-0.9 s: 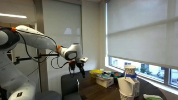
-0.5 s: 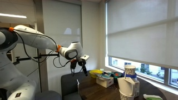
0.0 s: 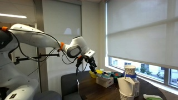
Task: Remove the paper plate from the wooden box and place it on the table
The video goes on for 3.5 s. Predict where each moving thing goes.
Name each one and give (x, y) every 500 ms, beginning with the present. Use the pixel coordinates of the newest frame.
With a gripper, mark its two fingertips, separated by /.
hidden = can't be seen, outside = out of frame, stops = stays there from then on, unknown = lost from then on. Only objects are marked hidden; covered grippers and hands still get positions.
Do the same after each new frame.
blue patterned paper plate: (103, 77) (104, 77) (104, 77) (103, 75) (99, 70) (88, 71) (85, 76) (86, 80)
gripper: (96, 73)/(96, 67) (101, 80)/(102, 73) (103, 79)/(103, 74) (102, 79)/(102, 78) (102, 74)/(102, 73) (90, 71)/(90, 71) (87, 81)/(86, 81) (90, 83)/(89, 81)

